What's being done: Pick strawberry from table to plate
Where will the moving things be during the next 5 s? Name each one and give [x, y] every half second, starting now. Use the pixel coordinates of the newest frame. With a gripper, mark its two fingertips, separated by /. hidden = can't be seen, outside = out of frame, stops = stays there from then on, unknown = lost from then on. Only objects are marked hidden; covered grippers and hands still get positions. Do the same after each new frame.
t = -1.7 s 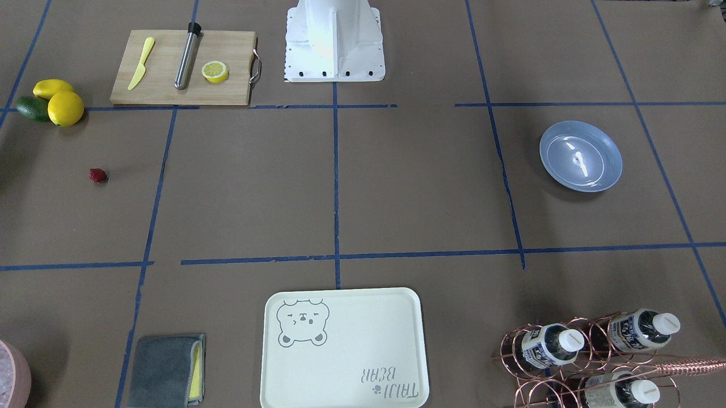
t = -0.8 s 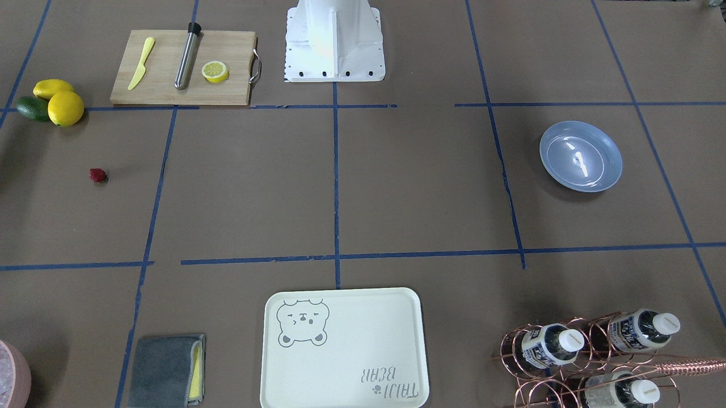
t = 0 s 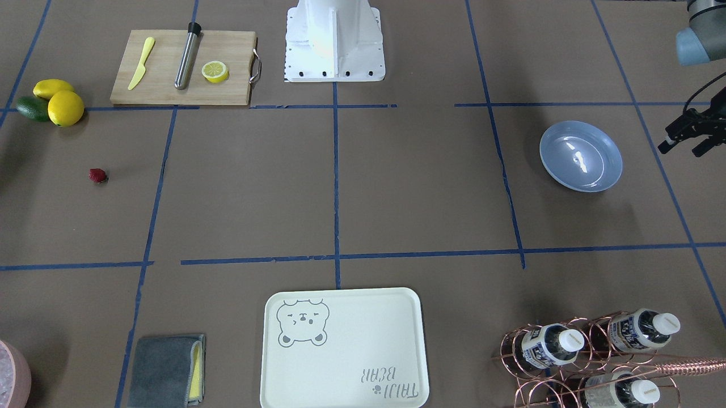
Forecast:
blue plate: [581, 156] [581, 156] [581, 156] [581, 156] [581, 158] [582, 160] [573, 154] [550, 151] [524, 158] [454, 162] [382, 166]
robot's left gripper: [695, 155]/[663, 152] [664, 154]/[635, 152] [640, 158]/[613, 157] [626, 159]/[605, 159] [622, 161]/[608, 160] [620, 161]/[610, 160] [611, 156]/[609, 155] [599, 139]/[598, 139] [560, 159]/[559, 159] [502, 175]/[500, 175] [410, 165]/[408, 165]

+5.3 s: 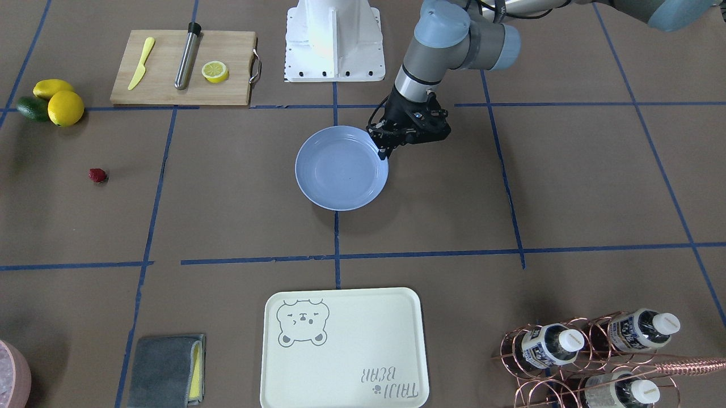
red strawberry: [98, 176] [98, 176] [98, 176] [98, 176] [98, 176] [98, 176] [98, 176] [98, 176] [98, 176] [98, 176] [122, 172]
robot's left gripper: [385, 156]/[383, 156] [377, 154]/[374, 154] [396, 151]/[369, 154] [437, 154]/[399, 159] [475, 160]/[433, 165] stops
robot's right gripper: outside outside outside [46, 174]/[2, 176] [95, 170]/[53, 172] [111, 171]/[71, 172] [113, 174]/[73, 175] [118, 179]/[85, 180] [114, 180]/[87, 180] [111, 179]/[84, 180] [106, 179]/[92, 180]

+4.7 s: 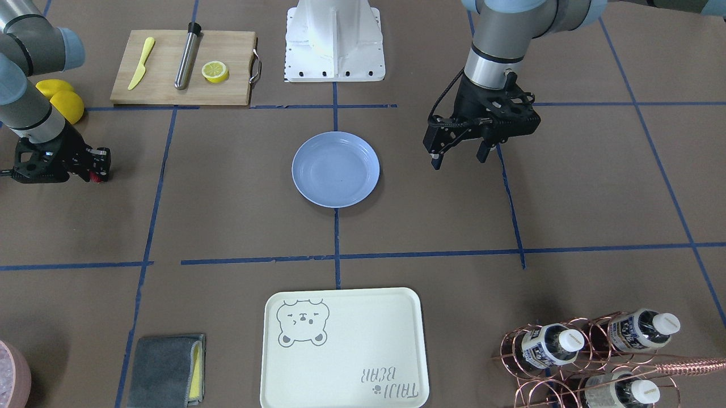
red strawberry: [98, 176] [141, 169] [185, 162] [229, 156] hidden hidden hidden hidden hidden hidden hidden
robot's left gripper: [479, 160]/[437, 166] [479, 158]/[437, 164] [505, 167]/[461, 171] [581, 182]/[532, 183] [661, 189]/[606, 188] [703, 191]/[646, 190] [708, 194]/[652, 193] stops
robot's right gripper: [109, 179]/[87, 180] [109, 175]/[95, 176] [134, 168]/[119, 170] [235, 160]/[220, 162] [305, 164]/[290, 165] [334, 169]/[320, 170] [336, 171]/[323, 172] [348, 178]/[335, 180] [344, 177]/[331, 178] [342, 176]/[324, 177] [354, 166]/[315, 169]

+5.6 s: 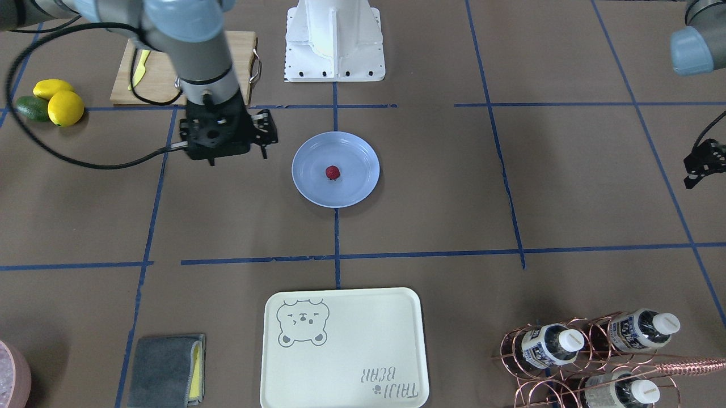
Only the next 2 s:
robot's left gripper: outside/[688, 185] outside outside stops
robot's right gripper: [265, 157]/[217, 164] [91, 180]/[34, 194] outside outside outside

